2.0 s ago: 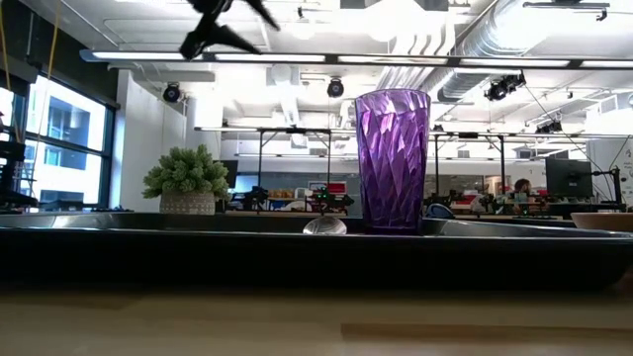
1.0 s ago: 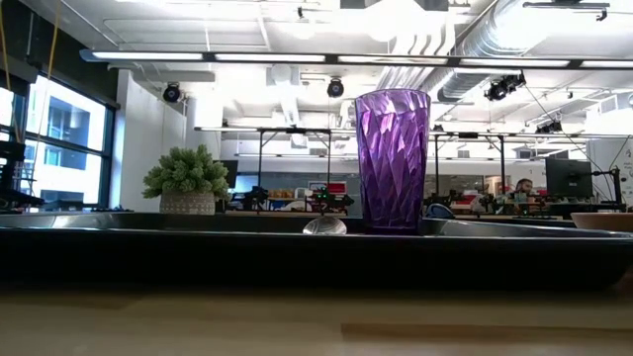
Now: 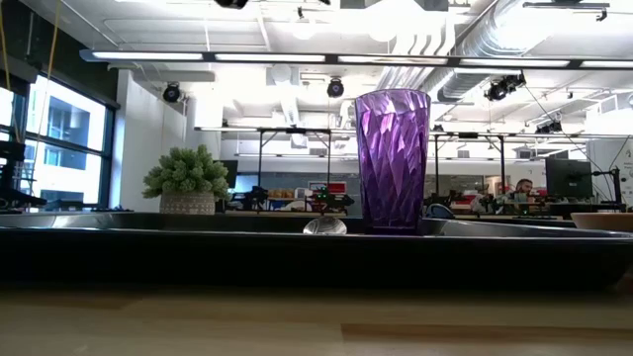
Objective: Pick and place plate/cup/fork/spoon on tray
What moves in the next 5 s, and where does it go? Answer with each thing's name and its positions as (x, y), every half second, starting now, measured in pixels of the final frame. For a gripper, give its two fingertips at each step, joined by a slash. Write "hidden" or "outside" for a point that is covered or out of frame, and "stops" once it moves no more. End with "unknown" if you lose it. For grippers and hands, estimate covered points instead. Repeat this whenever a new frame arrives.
metal spoon with wooden handle: (321, 230) (321, 230) (321, 230) (321, 230) (322, 231) (324, 231) (323, 232) (315, 233) (309, 232) (308, 229) (289, 187)
robot's left gripper: (334, 4)/outside (329, 91)/(360, 69) (316, 164)/(351, 149) (307, 207)/(345, 195) (303, 232)/(342, 222) (309, 256)/(340, 249) (307, 257)/(324, 254) (310, 256)/(321, 254) (316, 243)/(327, 241) (315, 239)/(326, 237) (287, 192)/(297, 189)

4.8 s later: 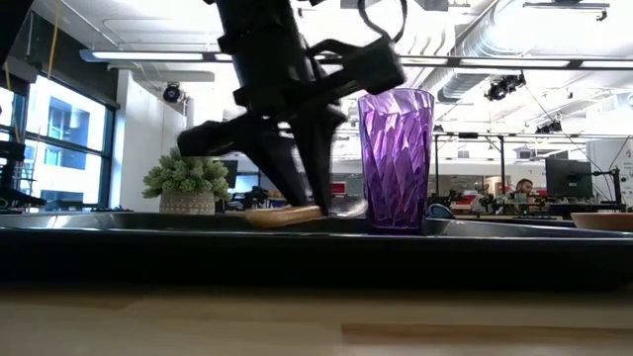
metal spoon with wooden handle: (305, 212) (267, 151) (179, 141) (112, 183) (79, 202) (73, 213) (71, 219) (75, 221) (82, 226) stops
robot's left gripper: (308, 218)/(319, 215) (277, 154)/(286, 151) (183, 150)/(191, 147) (111, 194)/(120, 192) (84, 210)/(93, 209) (74, 227)/(84, 225) (72, 227)/(82, 226) (64, 229)/(82, 226) (58, 230)/(77, 227) (100, 193)/(117, 186) (98, 209)/(116, 203)

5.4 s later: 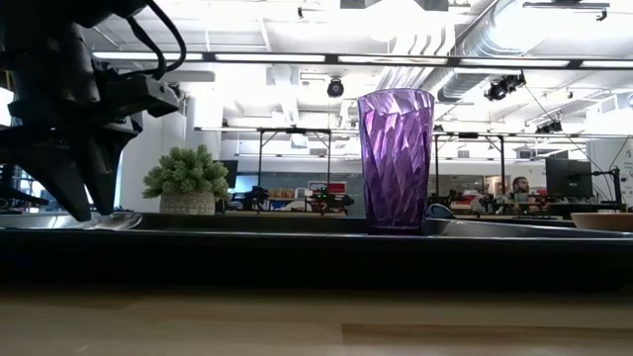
robot's left gripper: (88, 222)/(105, 217) (85, 223)/(102, 218) (97, 222)/(114, 218) (90, 235)/(107, 232) (99, 233)/(115, 229) (71, 216)/(88, 214) (54, 224)/(71, 222) (58, 225)/(74, 223) (55, 239)/(72, 238) stops

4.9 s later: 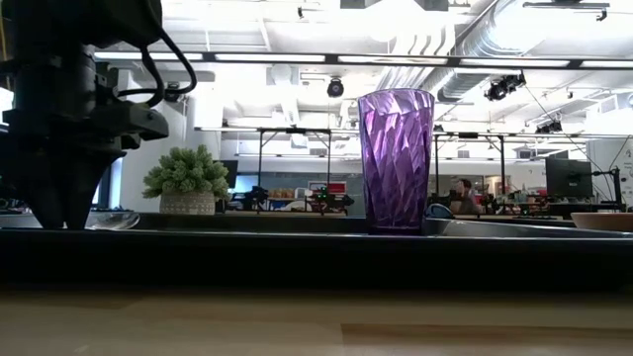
robot's left gripper: (56, 235)/(73, 234) (46, 235)/(63, 234) (52, 230)/(68, 229) (86, 215)/(103, 211) (189, 167)/(202, 155) (233, 24)/(237, 5) outside outside outside outside (231, 0)/outside
robot's right gripper: outside outside outside outside outside outside outside (433, 56)/(445, 62) (419, 99)/(429, 106) (412, 104)/(421, 111) (405, 113)/(415, 120)

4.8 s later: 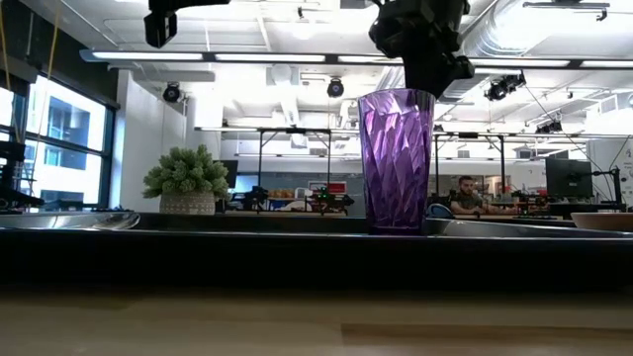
purple faceted cup: (397, 160) (397, 160) (398, 160) (403, 162) (406, 161) (410, 162) (411, 164) stops
robot's right gripper: (407, 108)/(417, 115) (406, 114)/(414, 120) (410, 117)/(410, 117) (417, 122)/(417, 122) (417, 117)/(417, 117) (417, 116)/(418, 116) (416, 115)/(420, 117) (416, 115)/(422, 118) (420, 116)/(425, 118) stops

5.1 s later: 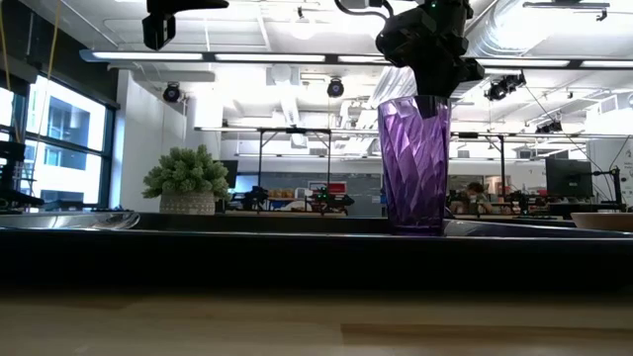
robot's right gripper: (422, 115)/(427, 118) (423, 115)/(428, 118) (422, 116)/(427, 119) (429, 113)/(435, 116) (422, 56)/(427, 61) (506, 3)/(511, 12) outside outside outside outside outside

